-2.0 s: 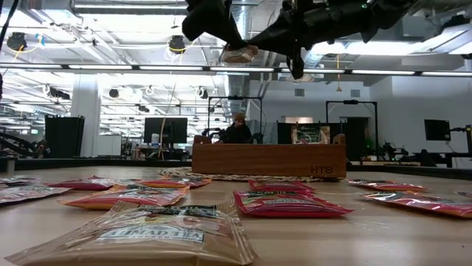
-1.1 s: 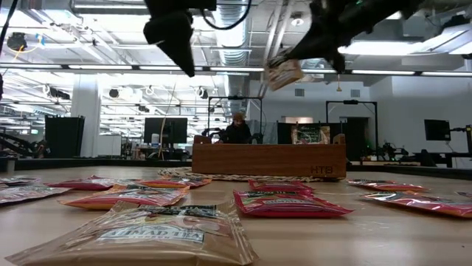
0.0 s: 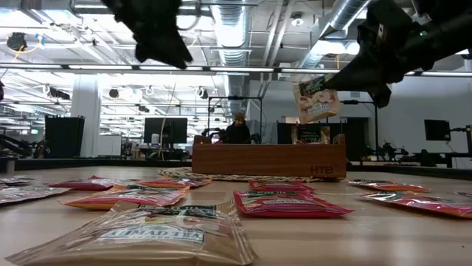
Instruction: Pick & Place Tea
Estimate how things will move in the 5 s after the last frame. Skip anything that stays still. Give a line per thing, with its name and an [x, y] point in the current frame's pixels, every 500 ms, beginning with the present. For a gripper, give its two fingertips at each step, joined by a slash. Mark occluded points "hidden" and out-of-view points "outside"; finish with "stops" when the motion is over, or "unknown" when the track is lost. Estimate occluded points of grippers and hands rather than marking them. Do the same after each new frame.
tan tea packet: [316, 99] [313, 111] [307, 125] [309, 129] [313, 142] [313, 142] [312, 141] [313, 136] [315, 136] [316, 138] [315, 140]
robot's left gripper: [185, 65]/[190, 58] [156, 39]/[158, 27] [153, 44]/[155, 32] stops
robot's right gripper: [325, 87]/[325, 87] [317, 97]/[317, 97] [312, 112]/[312, 112] [314, 117]/[314, 117] [317, 121]/[318, 122] [315, 119]/[317, 122] [317, 122]/[317, 122] [320, 117]/[320, 117] [327, 118]/[327, 118] [326, 119]/[326, 119] [321, 128]/[323, 129]

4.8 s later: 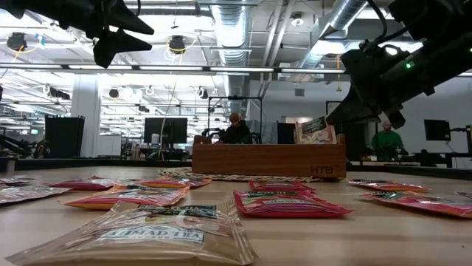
tan tea packet: [316, 139] [315, 143] [315, 146] stops
robot's right gripper: [326, 122]/[327, 122] [318, 122]/[323, 126] [317, 123]/[320, 125] [313, 126]/[313, 126] [314, 123]/[314, 124] [315, 76]/[315, 76] [328, 96]/[326, 100] [323, 110]/[321, 112] [323, 128]/[321, 130] stops

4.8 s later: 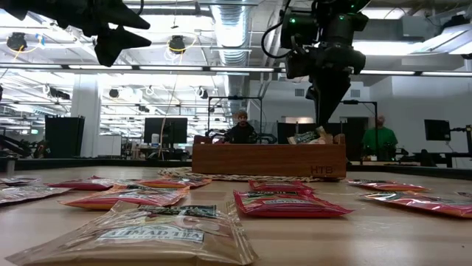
tan tea packet: [313, 149] [314, 149] [314, 149] [314, 149] [314, 149] [313, 149] [313, 149] [313, 149] [311, 146] [308, 139] [310, 139]
robot's right gripper: [320, 125]/[318, 126] [322, 125]/[321, 127] [323, 125]/[322, 126] [331, 124]/[329, 127] [321, 124]/[319, 127] [318, 125]/[316, 129] [319, 125]/[317, 129] [318, 126]/[316, 130] [318, 127]/[318, 128] [314, 120]/[314, 120] [317, 110]/[317, 110]

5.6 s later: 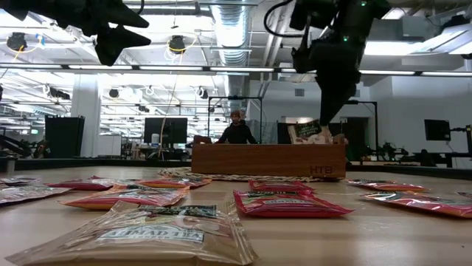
tan tea packet: [311, 143] [312, 138] [313, 154] stops
robot's left gripper: [150, 40]/[148, 25] [150, 40]/[148, 24] [150, 40]/[148, 24] [150, 40]/[149, 24] [149, 41]/[149, 23] [159, 39]/[159, 19] [94, 93]/[99, 81] [49, 123]/[43, 111] [40, 134]/[13, 122] [28, 170]/outside [22, 190]/outside
robot's right gripper: [321, 124]/[321, 124] [323, 120]/[323, 120] [333, 123]/[335, 124] [372, 111]/[371, 111] [408, 80]/[405, 83] [370, 25]/[369, 32] [383, 25]/[380, 35] stops

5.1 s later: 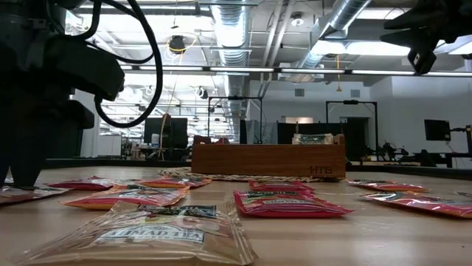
tan tea packet: [22, 194] [22, 196] [21, 197] [21, 198] [23, 198] [23, 199] [23, 199] [22, 198] [21, 197] [32, 177] [46, 151]
robot's left gripper: [22, 190]/outside [19, 193]/[7, 194] [3, 195]/[3, 195] [5, 191]/[5, 191] [5, 190]/[5, 190] [2, 181]/outside [24, 168]/[3, 160] outside outside outside [53, 124]/[53, 124]
robot's right gripper: [384, 27]/[381, 37] [384, 27]/[381, 37] [384, 27]/[381, 37] [384, 27]/[381, 37] [384, 27]/[381, 37] [384, 28]/[381, 37] [385, 32]/[382, 42] [385, 34]/[382, 44] stops

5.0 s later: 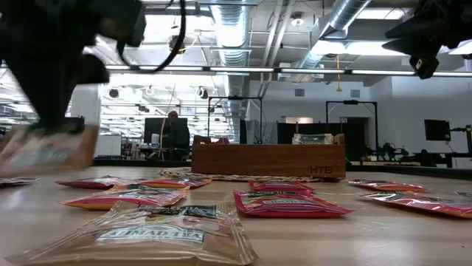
tan tea packet: [46, 151] [192, 57] [257, 41] [260, 46] [256, 52] [255, 54] [262, 61] [264, 70] [262, 71] stops
robot's left gripper: [53, 124]/[53, 124] [184, 44]/[184, 44] [246, 29]/[246, 29] [249, 35]/[249, 35] [244, 41]/[244, 41] [244, 42]/[244, 42] [250, 51]/[250, 51] [252, 58]/[252, 58] [251, 57]/[251, 57] [254, 53]/[254, 54] [244, 54]/[244, 61]
robot's right gripper: [385, 37]/[383, 46] [369, 16]/[365, 27] [323, 12]/[319, 29] [278, 20]/[278, 41] [258, 27]/[259, 44] [259, 33]/[259, 42] [260, 40]/[260, 40] [263, 49]/[263, 49] [263, 53]/[263, 53] [263, 55]/[263, 55] [265, 58]/[265, 58]

